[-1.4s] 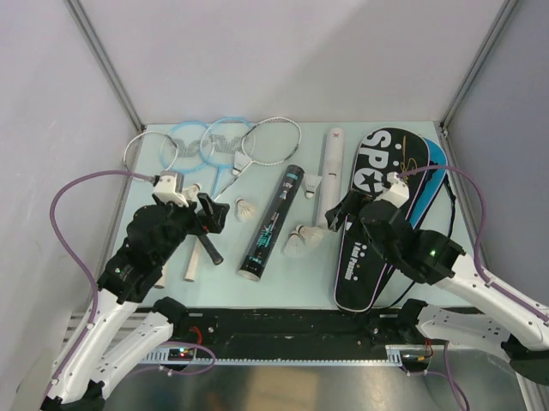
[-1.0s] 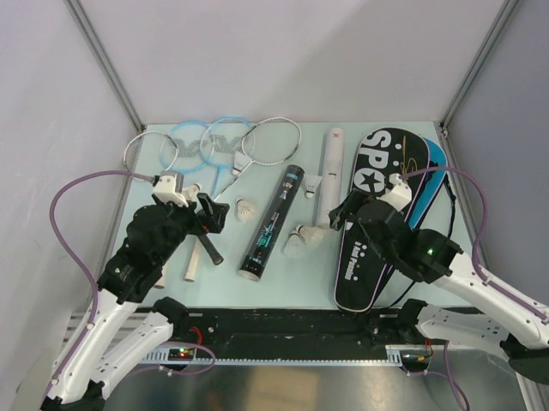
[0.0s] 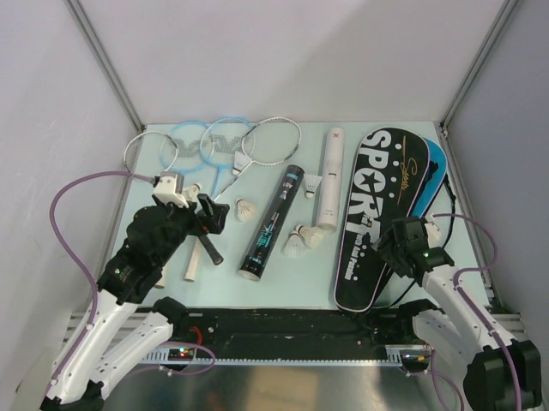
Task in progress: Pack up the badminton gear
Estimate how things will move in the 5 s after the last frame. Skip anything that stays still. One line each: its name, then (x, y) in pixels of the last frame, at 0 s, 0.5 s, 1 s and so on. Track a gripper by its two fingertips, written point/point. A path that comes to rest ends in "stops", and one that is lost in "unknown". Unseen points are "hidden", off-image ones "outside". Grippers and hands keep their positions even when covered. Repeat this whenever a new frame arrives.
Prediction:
white shuttlecock tube: (331, 179) (328, 178) (324, 178) (323, 177) (325, 177) (326, 177) (321, 174) stops
black SPORT racket bag: (377, 214) (374, 211) (371, 207) (369, 205) (369, 207) (368, 209) (365, 201) stops
black shuttlecock tube: (272, 223) (272, 223) (272, 223) (272, 223) (272, 223) (272, 223) (271, 222) (267, 221) (264, 220) stops
white shuttlecock: (311, 185) (309, 185) (307, 186) (306, 186) (307, 186) (308, 185) (301, 187) (297, 196) (293, 205) stops
robot's left gripper: (199, 203)/(228, 205) (219, 212)/(246, 218) (265, 232)/(291, 247) (277, 223)/(304, 237) (255, 205)/(283, 213) (216, 203)/(246, 204) (210, 213)/(240, 216) stops
robot's right gripper: (375, 247)/(390, 262) (375, 245)/(375, 245) (366, 232)/(366, 232) (365, 231)/(365, 231) (368, 238)/(368, 238) (365, 240)/(372, 247) (340, 203)/(355, 213) (368, 197)/(385, 209) (311, 177)/(334, 188) (305, 178)/(327, 187) (311, 183)/(327, 189)

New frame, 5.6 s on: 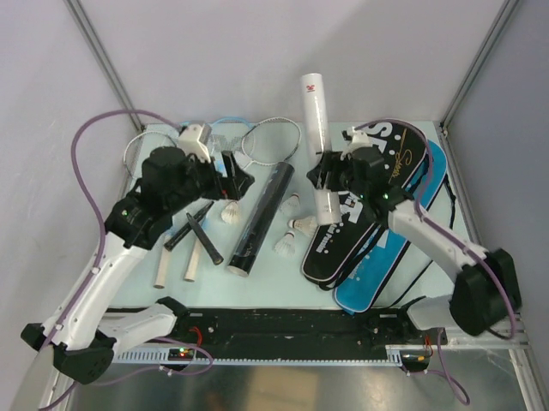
white shuttlecock tube: (320, 149) (296, 189) (290, 207) (289, 212) (293, 214) (297, 220) (301, 224) (300, 218) (301, 219) stops
clear plastic tube lid: (311, 76) (256, 121) (237, 148) (233, 156) (233, 161) (236, 171) (239, 175) (240, 167) (242, 167) (244, 165) (247, 165)
robot's left gripper: (224, 174)/(252, 178) (212, 127)/(240, 136) (228, 147)/(245, 153) (244, 158)/(246, 158) (237, 156)/(237, 156) (221, 140)/(221, 140) (224, 156)/(238, 154) (239, 170)/(251, 169) (248, 167)/(248, 167) (233, 152)/(233, 152) (230, 154)/(242, 155)
robot's right gripper: (310, 174)/(328, 173) (300, 222)/(311, 207) (299, 240)/(308, 222) (300, 245)/(309, 226) (304, 241)/(314, 222) (310, 249)/(320, 231) (313, 251)/(323, 233) (311, 245)/(321, 226) (311, 247)/(321, 228) (314, 245)/(325, 226) (316, 248)/(325, 229)

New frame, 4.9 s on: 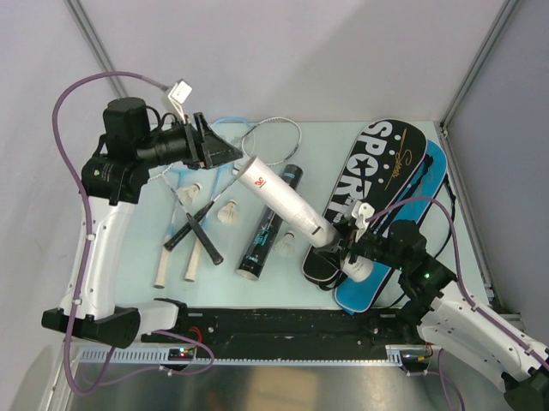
white shuttlecock tube: (305, 219) (308, 219) (308, 221) (309, 221) (314, 216) (331, 203) (345, 194) (345, 197) (345, 201) (333, 208) (323, 211)
clear plastic tube lid: (245, 166) (252, 162) (251, 164) (251, 164) (232, 148) (230, 156) (237, 173) (243, 184) (249, 196) stops
robot's left gripper: (230, 152)/(241, 153) (249, 165)/(258, 175) (257, 167)/(257, 167) (253, 163)/(253, 163) (236, 145)/(236, 145) (221, 151)/(221, 151) (248, 181)/(248, 181) (255, 192)/(259, 192) (243, 191)/(262, 189) (214, 190)/(238, 176) (212, 208)/(226, 188)
robot's right gripper: (315, 247)/(325, 228) (318, 249)/(326, 230) (318, 251)/(325, 233) (320, 250)/(327, 232) (321, 250)/(328, 233) (334, 230)/(348, 216) (342, 224)/(357, 214) (342, 227)/(358, 217) (342, 227)/(358, 218) (331, 240)/(344, 227) (325, 242)/(337, 227)

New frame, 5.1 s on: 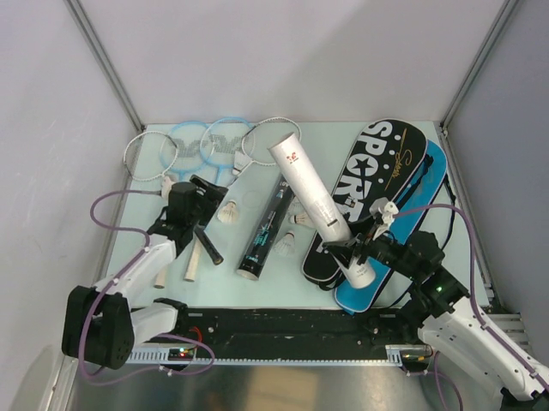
white shuttlecock tube: (322, 211) (317, 212) (323, 207) (323, 206) (319, 209) (319, 208) (318, 207) (314, 200) (314, 196) (321, 198) (323, 199)
white shuttlecock: (241, 163) (241, 163) (241, 163) (241, 163) (241, 163) (240, 163) (241, 153) (246, 116) (265, 109) (274, 128) (279, 135)
robot's left gripper: (213, 210)/(225, 190) (220, 209)/(231, 190) (221, 164)/(240, 151) (218, 154)/(238, 145) (225, 155)/(243, 148) (230, 160)/(239, 155) (234, 151)/(234, 151) (234, 108)/(234, 108) (258, 101)/(258, 101) (272, 125)/(272, 125) (274, 128)/(274, 128)
robot's right gripper: (324, 242)/(336, 227) (320, 244)/(332, 228) (325, 237)/(339, 222) (322, 240)/(335, 225) (321, 241)/(333, 226) (322, 240)/(334, 225) (319, 240)/(332, 226) (317, 230)/(332, 215) (322, 225)/(338, 207) (328, 228)/(344, 210) (328, 230)/(344, 211)

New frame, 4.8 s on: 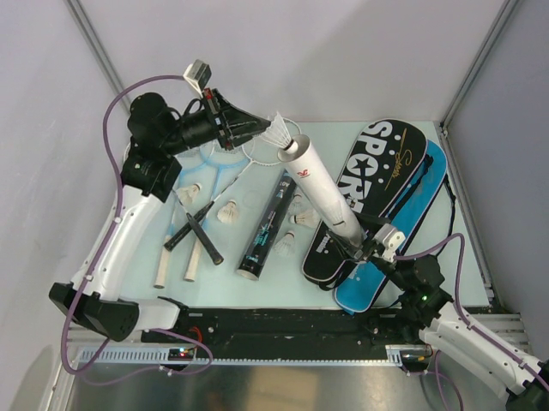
white shuttlecock tube: (324, 198) (322, 202) (317, 207) (317, 207) (326, 200) (352, 193) (385, 188) (412, 184) (409, 183) (406, 182) (387, 182)
white shuttlecock: (279, 134) (279, 139) (283, 161) (284, 164) (303, 148) (345, 131) (395, 125) (437, 119) (430, 116) (424, 113) (393, 110)
white shuttlecock: (286, 244) (286, 244) (286, 244) (286, 244) (286, 244) hidden hidden hidden hidden (281, 212) (263, 179)
robot's left gripper: (273, 125)/(273, 125) (274, 129)/(274, 129) (282, 155)/(284, 151) (269, 148)/(276, 143) (244, 140)/(259, 140) (232, 191)/(253, 195) (258, 214)/(272, 233) (283, 234)/(285, 252) (290, 237)/(291, 248) (290, 226)/(290, 226) (268, 175)/(268, 175)
robot's right gripper: (328, 228)/(345, 210) (327, 232)/(343, 213) (326, 236)/(341, 217) (326, 238)/(341, 219) (329, 232)/(345, 215) (338, 226)/(354, 209) (359, 220)/(377, 205) (375, 219)/(396, 204) (375, 217)/(396, 203) (374, 217)/(395, 204) (368, 217)/(389, 204)

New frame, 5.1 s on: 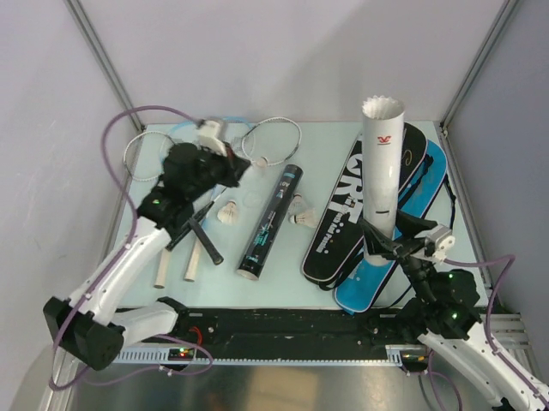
white shuttlecock tube: (381, 182) (332, 196) (318, 203) (312, 209) (309, 208) (303, 215) (303, 213) (301, 213) (300, 214) (301, 213) (312, 207)
white shuttlecock: (383, 110) (303, 152) (278, 166) (269, 181) hidden hidden hidden hidden hidden hidden hidden
white shuttlecock: (256, 166) (247, 147) (249, 149) (256, 164) (259, 179) (255, 194) (255, 192) (254, 192) hidden (254, 190) (271, 174)
robot's left gripper: (250, 162)/(250, 162) (240, 149)/(240, 149) (240, 149)/(240, 149) (250, 166)/(250, 166) (254, 178)/(254, 178) (251, 192)/(256, 184) (239, 188)/(250, 180) (244, 178)/(247, 178) (262, 195)/(264, 195) (247, 180)/(256, 180) (190, 157)/(222, 156)
robot's right gripper: (362, 216)/(383, 203) (336, 227)/(354, 211) (331, 227)/(348, 210) (328, 231)/(344, 213) (329, 229)/(345, 211) (326, 235)/(340, 217) (325, 233)/(340, 215) (322, 235)/(337, 216) (321, 236)/(335, 217) (322, 235)/(336, 217) (327, 233)/(343, 216)

